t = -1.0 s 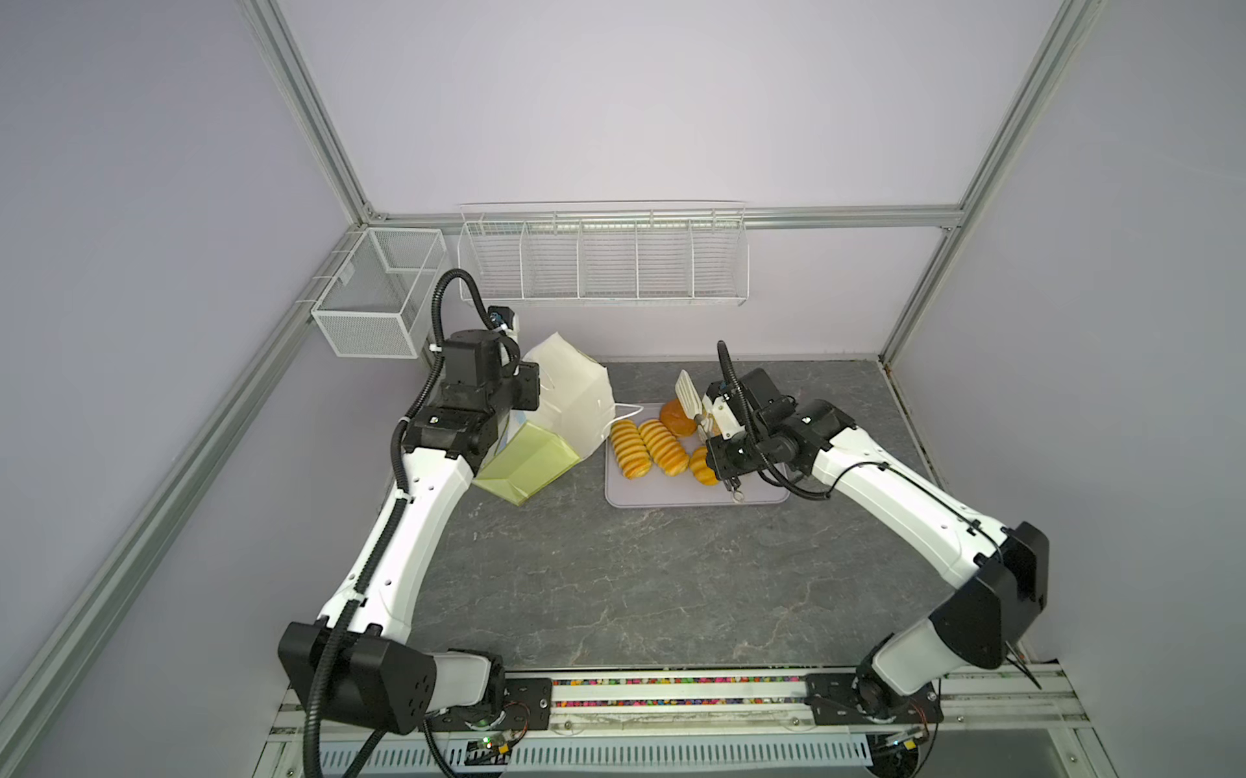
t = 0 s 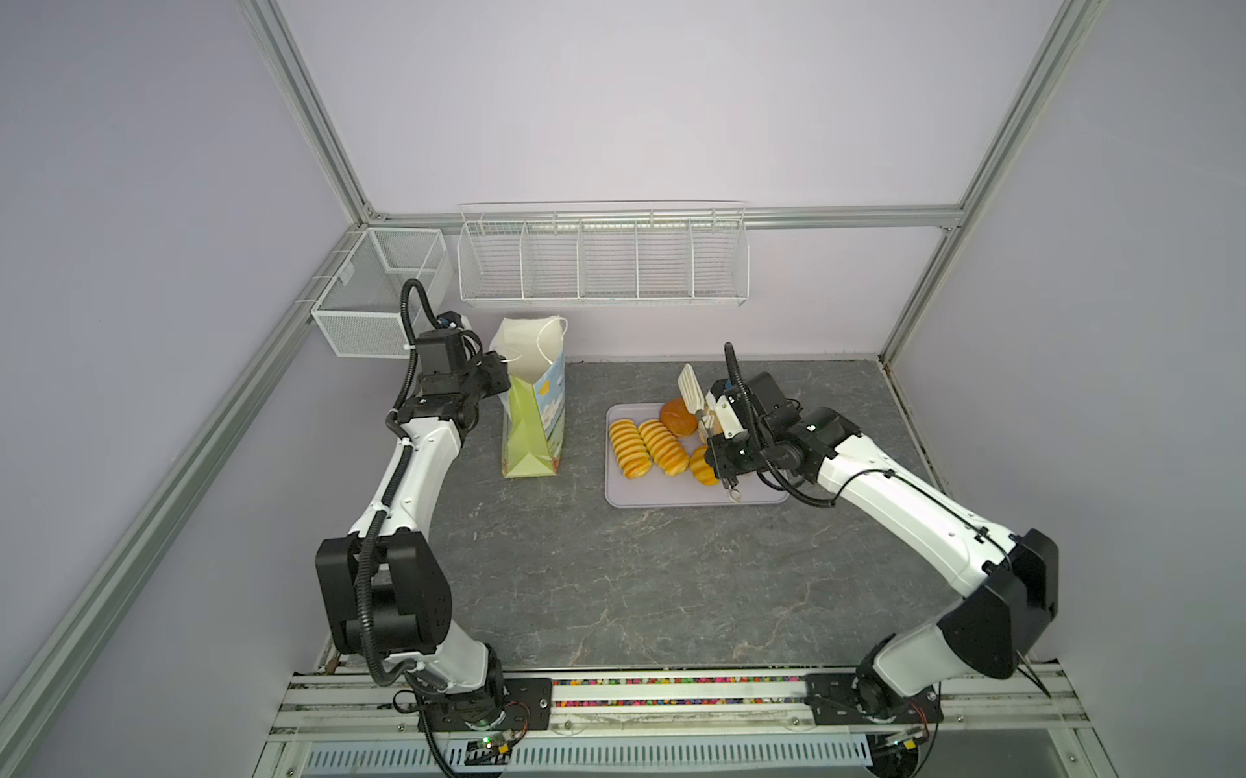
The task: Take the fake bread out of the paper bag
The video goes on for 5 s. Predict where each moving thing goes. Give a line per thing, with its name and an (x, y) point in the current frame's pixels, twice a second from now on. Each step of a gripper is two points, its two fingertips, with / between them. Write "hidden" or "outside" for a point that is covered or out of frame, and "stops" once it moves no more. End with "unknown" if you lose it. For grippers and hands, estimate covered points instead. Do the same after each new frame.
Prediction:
paper bag: (532, 395) (511, 423) (491, 449) (515, 424) (542, 401) (535, 407) (529, 407) (512, 408) stops
metal tongs: (711, 428) (726, 436) (733, 445) (717, 436) (685, 423) (633, 428) (618, 412) (615, 413) (648, 449) (663, 518) (660, 564)
left gripper: (504, 368)/(508, 373) (493, 365)/(496, 371) (486, 373)/(490, 379) (507, 347)/(511, 353) (520, 332)/(524, 338) (507, 357)/(514, 365) (510, 363)/(527, 374) (490, 361)/(508, 371) (477, 387)/(499, 392) (487, 446)/(511, 448) (498, 491)/(525, 492)
right gripper: (709, 438)/(720, 434) (723, 445)/(734, 442) (731, 455)/(743, 451) (714, 447)/(725, 443) (683, 435)/(695, 431) (631, 440)/(643, 434) (618, 425)/(629, 419) (615, 427)/(627, 421) (647, 462)/(659, 456) (662, 530)/(674, 522) (654, 578)/(677, 563)

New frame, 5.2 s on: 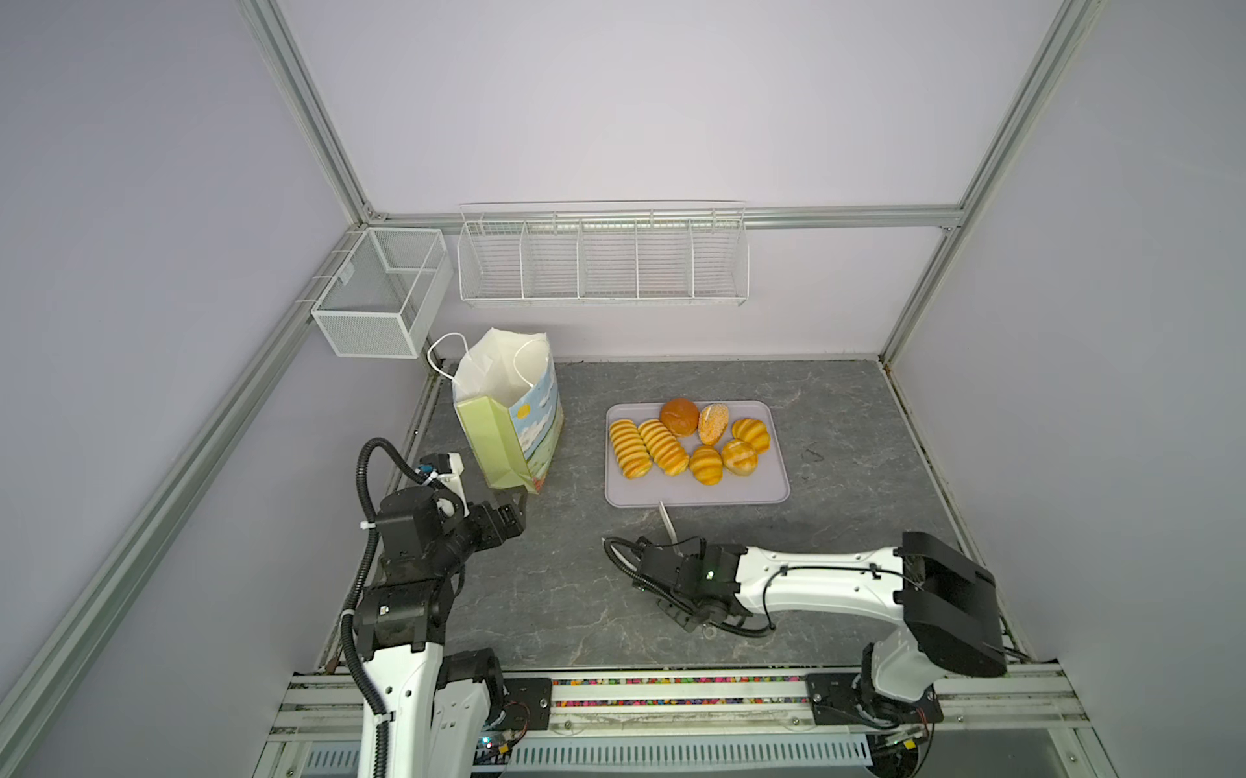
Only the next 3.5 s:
left gripper: (498, 496)/(526, 498) (490, 492)/(515, 493) (480, 482)/(503, 480) (482, 481)/(507, 479) (477, 482)/(504, 480) (472, 468)/(502, 468) (475, 455)/(509, 457) (479, 449)/(514, 450)
right gripper: (650, 583)/(681, 564) (663, 557)/(685, 533) (721, 509)/(743, 494) (792, 490)/(820, 485) (810, 480)/(839, 478) (813, 472)/(842, 471) stops

